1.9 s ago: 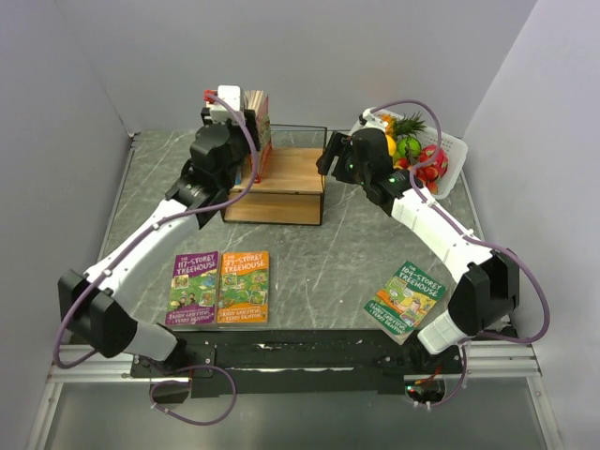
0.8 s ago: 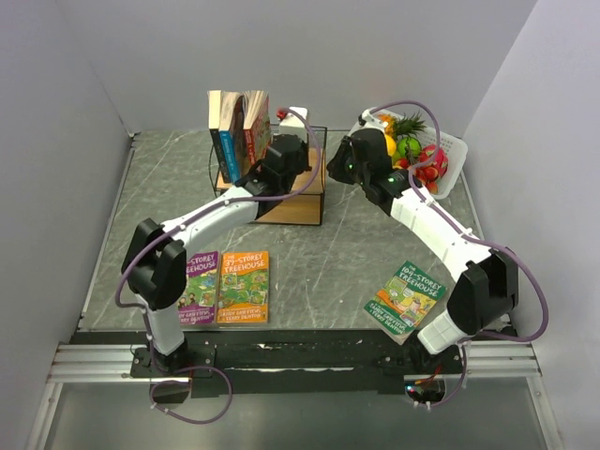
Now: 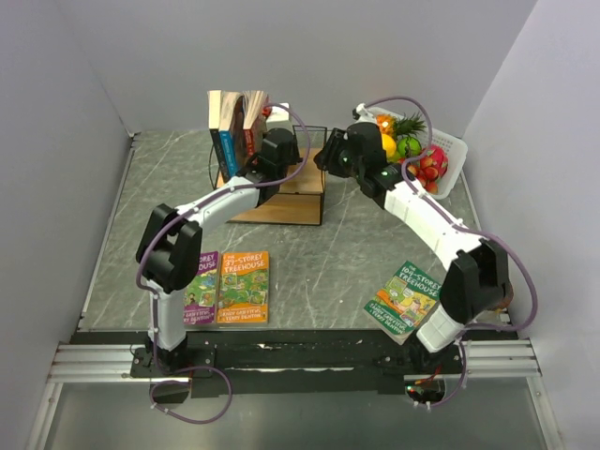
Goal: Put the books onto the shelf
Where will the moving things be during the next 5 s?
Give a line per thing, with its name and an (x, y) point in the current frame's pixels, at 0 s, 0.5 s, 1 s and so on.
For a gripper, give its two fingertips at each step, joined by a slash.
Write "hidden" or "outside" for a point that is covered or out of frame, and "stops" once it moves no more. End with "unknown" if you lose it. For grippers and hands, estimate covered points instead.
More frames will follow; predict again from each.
red book: (255, 135) (246, 134) (242, 134) (244, 134) (242, 134) (242, 134) (243, 134) (242, 134) (238, 134) stops
robot's left gripper: (293, 143)/(293, 143) (280, 145)/(280, 145) (265, 146)/(265, 146) (254, 148)/(254, 148) (249, 148)/(249, 148) (251, 149)/(251, 149) (258, 138)/(258, 138) (256, 133)/(259, 133) (243, 115)/(246, 114) (240, 115)/(244, 114) (239, 108)/(244, 106)
robot's right gripper: (316, 158)/(327, 161) (313, 167)/(318, 168) (313, 168)/(317, 169) (312, 168)/(316, 169) (312, 168)/(316, 169) (311, 167)/(318, 169) (308, 164)/(325, 169) (312, 155)/(331, 161) (312, 159)/(331, 165) stops

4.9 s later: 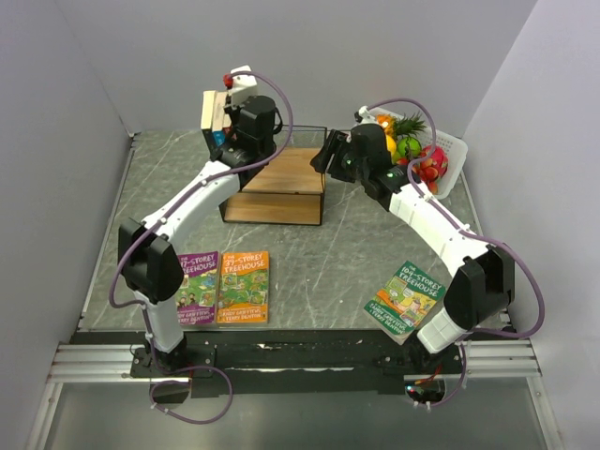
orange Treehouse book: (244, 287) (244, 287) (244, 287) (244, 287) (244, 287) (242, 286) (238, 283) (258, 276) (279, 269) (300, 262) (304, 275)
robot's left gripper: (239, 111)/(243, 109) (252, 108)/(258, 106) (256, 107)/(264, 105) (278, 182)/(285, 182) (227, 283)/(227, 283) (223, 297)/(223, 297) (226, 295)/(226, 295) (226, 294)/(226, 294) (233, 262)/(249, 252) (246, 241)/(262, 242) (270, 238)/(283, 250)
robot's right gripper: (312, 161)/(331, 167) (313, 165)/(333, 171) (318, 167)/(340, 174) (322, 238)/(343, 240) (273, 270)/(292, 271) (252, 275)/(270, 277) (242, 271)/(252, 273) (246, 274)/(247, 274) (287, 272)/(290, 270) (319, 248)/(322, 246) (321, 258)/(321, 255)

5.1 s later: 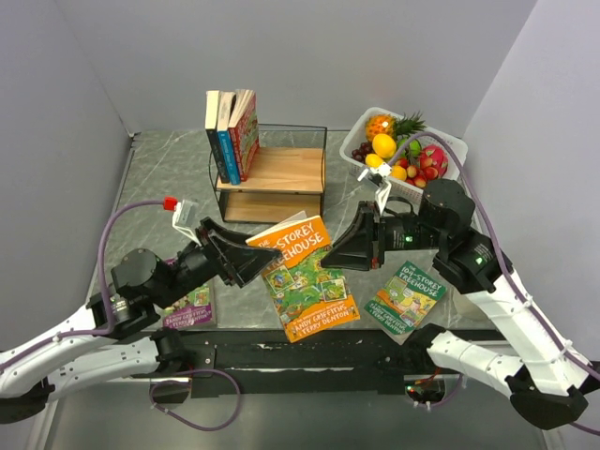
orange Treehouse book: (304, 278) (297, 235) (292, 171) (284, 145) (275, 133) (272, 133) (271, 135) (269, 136) stops
robot's left gripper: (272, 240)/(282, 249) (275, 242)/(277, 245) (274, 150)/(282, 152) (264, 120)/(272, 121) (262, 112)/(270, 113) (261, 118)/(269, 119) (254, 118)/(269, 118) (244, 110)/(266, 110) (249, 81)/(249, 81) (311, 117)/(311, 117) (313, 120)/(313, 120)
robot's right gripper: (321, 259)/(321, 256) (317, 253)/(322, 240) (338, 189)/(366, 187) (325, 181)/(356, 184) (320, 179)/(351, 182) (321, 185)/(351, 189) (320, 186)/(350, 190) (320, 186)/(349, 190) (319, 184)/(348, 189) (316, 161)/(337, 165) (322, 165)/(329, 166)

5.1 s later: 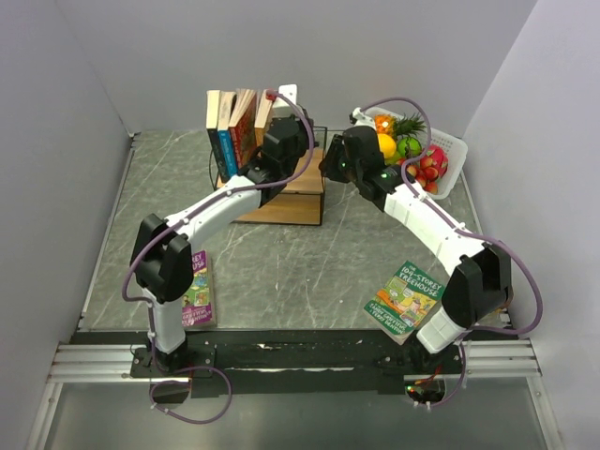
orange Treehouse book: (265, 134) (264, 134) (266, 134) (258, 133) (261, 133) (261, 133) (255, 133) stops
robot's left gripper: (311, 120)/(311, 120) (306, 129)/(306, 129) (302, 139)/(302, 139) (285, 141)/(285, 141) (282, 146)/(282, 146) (276, 146)/(276, 146) (266, 145)/(266, 145) (261, 144)/(261, 144) (277, 144)/(277, 144) (280, 142)/(280, 142) (299, 154)/(305, 154)
robot's right gripper: (321, 165)/(329, 167) (320, 166)/(327, 168) (319, 167)/(325, 169) (318, 168)/(324, 169) (318, 168)/(324, 169) (318, 167)/(324, 169) (318, 167)/(324, 169) (317, 167)/(324, 169) (311, 166)/(333, 172) (319, 156)/(342, 163) (343, 210)/(368, 218)

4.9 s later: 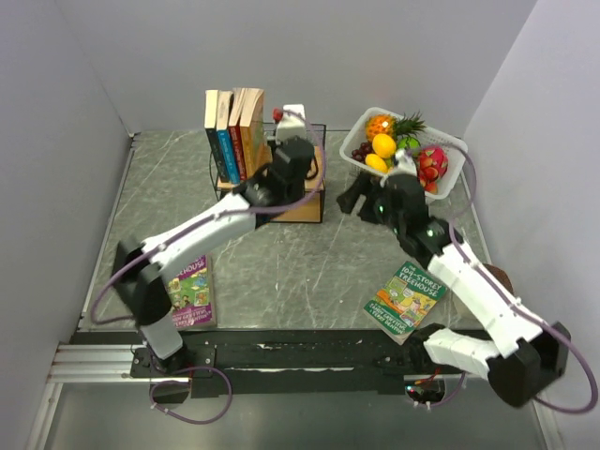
green Treehouse book: (405, 302) (405, 302) (405, 302) (405, 302) (410, 302) (412, 302) (406, 296) (398, 290) (381, 281) (345, 275) (326, 273)
robot's left gripper: (290, 145)/(295, 145) (326, 256)/(346, 262) (346, 285)/(361, 293) (354, 308)/(371, 318) (367, 309)/(379, 315) (375, 313)/(375, 313) (328, 294)/(352, 301) (315, 290)/(340, 297) (313, 288)/(338, 293) (296, 282)/(324, 286) (278, 266)/(306, 265)
robot's right gripper: (339, 198)/(364, 205) (365, 256)/(390, 272) (392, 287)/(414, 312) (395, 284)/(415, 311) (393, 281)/(413, 307) (393, 275)/(415, 300) (415, 271)/(438, 298) (409, 289)/(429, 315) (375, 274)/(401, 289) (313, 273)/(340, 284) (335, 276)/(360, 291)

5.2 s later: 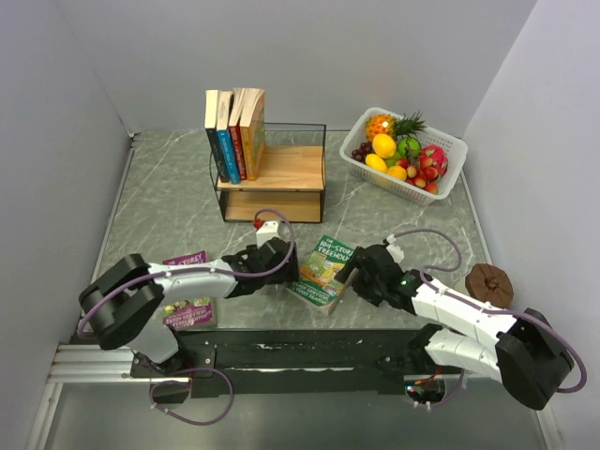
green Treehouse book: (323, 274) (320, 271) (323, 270) (322, 267) (315, 274) (312, 273) (312, 278) (306, 263) (291, 153) (280, 136) (273, 131)
robot's left gripper: (272, 271)/(298, 270) (287, 275)/(310, 277) (291, 276)/(313, 279) (286, 252)/(314, 256) (267, 236)/(281, 250) (268, 245)/(282, 259) (279, 253)/(285, 266) (282, 252)/(284, 256) (267, 145)/(275, 147) (274, 128)/(282, 129) (267, 116)/(275, 117)
robot's right gripper: (337, 277)/(359, 293) (324, 270)/(338, 280) (330, 272)/(332, 274) (337, 266)/(341, 266) (330, 271)/(333, 269) (328, 267)/(330, 264) (329, 273)/(331, 269) (327, 261)/(337, 248) (351, 193)/(380, 198) (345, 175)/(374, 185) (331, 171)/(360, 180)

